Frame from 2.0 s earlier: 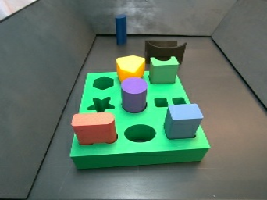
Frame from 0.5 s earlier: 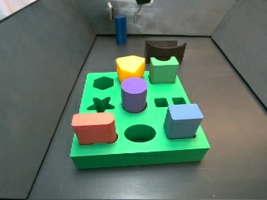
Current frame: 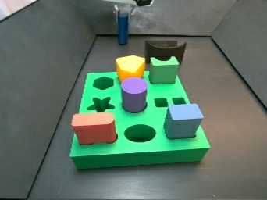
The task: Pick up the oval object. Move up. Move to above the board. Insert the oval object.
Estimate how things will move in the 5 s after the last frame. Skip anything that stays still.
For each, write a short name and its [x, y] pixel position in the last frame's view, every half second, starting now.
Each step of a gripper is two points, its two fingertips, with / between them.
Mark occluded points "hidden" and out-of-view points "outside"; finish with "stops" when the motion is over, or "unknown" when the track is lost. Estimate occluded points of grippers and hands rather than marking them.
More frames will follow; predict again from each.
dark blue oval peg: [123, 29] [123, 27] [125, 21] [125, 8] [125, 2] hidden hidden hidden [123, 0] [125, 1] [124, 14]
gripper: [129, 23]/[120, 22] [129, 21]/[120, 20] [131, 15]/[122, 14] outside outside outside outside outside outside outside outside

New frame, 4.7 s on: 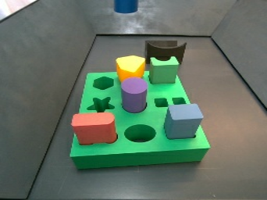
dark blue oval peg: [126, 2] [123, 22] [120, 42] [126, 71] [135, 89] [138, 96] [139, 104] [136, 111] [132, 113] [133, 114] [136, 115]
gripper: outside outside [131, 13]/[101, 8] [150, 66]/[123, 56] [150, 86]/[128, 72] [155, 100]/[138, 85] [154, 109]/[140, 93] [150, 115]/[137, 98] [136, 115]/[126, 97] [146, 115]/[135, 98] [147, 115]/[136, 98]

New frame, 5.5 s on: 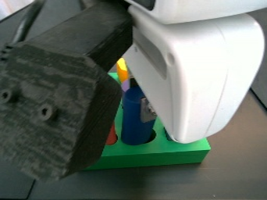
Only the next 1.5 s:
dark blue oval peg: [139, 115] [142, 114] [144, 117] [137, 125]
gripper: [148, 117]/[138, 99] [152, 115]/[142, 98] [158, 119]/[148, 102] [142, 128]/[135, 110]

